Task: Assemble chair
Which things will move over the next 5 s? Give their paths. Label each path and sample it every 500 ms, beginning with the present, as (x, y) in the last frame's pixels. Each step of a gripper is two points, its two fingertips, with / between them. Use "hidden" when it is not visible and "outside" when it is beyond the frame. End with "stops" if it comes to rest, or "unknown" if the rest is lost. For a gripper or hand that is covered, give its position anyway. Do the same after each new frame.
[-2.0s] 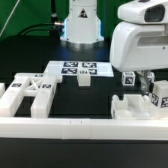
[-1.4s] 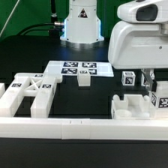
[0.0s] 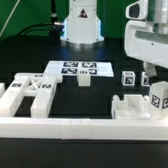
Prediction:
gripper: (157, 87)/outside (148, 86)/outside (145, 89)/outside (147, 90)/outside (156, 90)/outside (155, 89)/outside (156, 88)/outside (155, 86)/outside (147, 86)/outside (147, 89)/outside (149, 92)/outside

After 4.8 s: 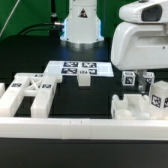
white chair leg: (160, 100) (160, 100) (160, 100) (158, 100) (154, 100) (150, 100) (148, 100) stops
white chair seat: (139, 111) (139, 111) (139, 110) (138, 110) (134, 110) (130, 110) (128, 110) stops
gripper: (148, 91)/outside (155, 91)/outside (157, 91)/outside (151, 90)/(166, 91) (141, 88)/(156, 91) (133, 76)/outside (120, 61)/(156, 65) (120, 62)/(155, 65) (95, 66)/(124, 67) (81, 69)/(108, 70) (70, 71)/(96, 73)

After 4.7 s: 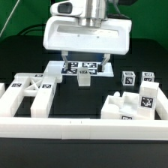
white chair leg: (84, 76) (84, 76) (84, 76) (84, 76) (84, 76) (84, 76) (84, 76) (86, 69) (89, 66) (93, 66) (97, 66)
gripper: (70, 70)/(97, 72) (73, 73)/(99, 73) (72, 71)/(97, 71) (72, 71)/(97, 70) (71, 74)/(96, 74) (72, 78)/(96, 78) (76, 78)/(93, 79) (81, 75)/(92, 75) (82, 70)/(94, 70) (87, 64)/(99, 65) (89, 62)/(102, 62)

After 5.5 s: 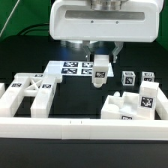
white chair leg: (100, 70) (99, 72) (101, 77) (108, 83) (114, 87) (115, 91) (114, 93) stops
gripper: (94, 61)/(108, 62) (93, 59)/(108, 59) (93, 61)/(108, 61) (106, 68)/(122, 69) (108, 71)/(123, 72) (107, 76)/(122, 77) (108, 77)/(123, 78) (91, 72)/(125, 74) (90, 65)/(125, 67) (94, 70)/(129, 71) (98, 80)/(132, 80)

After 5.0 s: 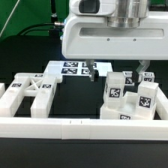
white chair leg: (146, 100) (147, 100) (149, 99) (156, 96) (159, 96) stops
white chair seat: (128, 109) (128, 109) (130, 108) (135, 108) (139, 108) stops
white chair leg: (114, 93) (114, 93) (114, 92) (118, 92) (124, 93) (124, 93) (124, 93) (125, 94) (125, 94) (125, 94) (122, 94)
gripper: (98, 80)/(132, 80) (106, 81)/(121, 81) (109, 80)/(124, 81) (114, 80)/(127, 83) (123, 81)/(131, 85) (115, 79)/(137, 87) (110, 80)/(142, 85) (109, 82)/(144, 83) (108, 83)/(142, 82) (117, 83)/(132, 83) (118, 82)/(132, 84)

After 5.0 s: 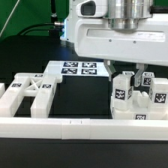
white chair leg: (122, 94) (122, 94) (124, 95) (124, 95) (124, 95) (124, 95) (124, 95) (124, 96) stops
gripper: (118, 82)/(132, 84) (121, 82)/(130, 86) (116, 81)/(131, 87) (105, 81)/(139, 85) (105, 83)/(140, 83) (108, 85)/(139, 83) (116, 85)/(131, 85) (118, 84)/(132, 87) (120, 84)/(128, 88) (114, 83)/(132, 90) (108, 83)/(141, 88)

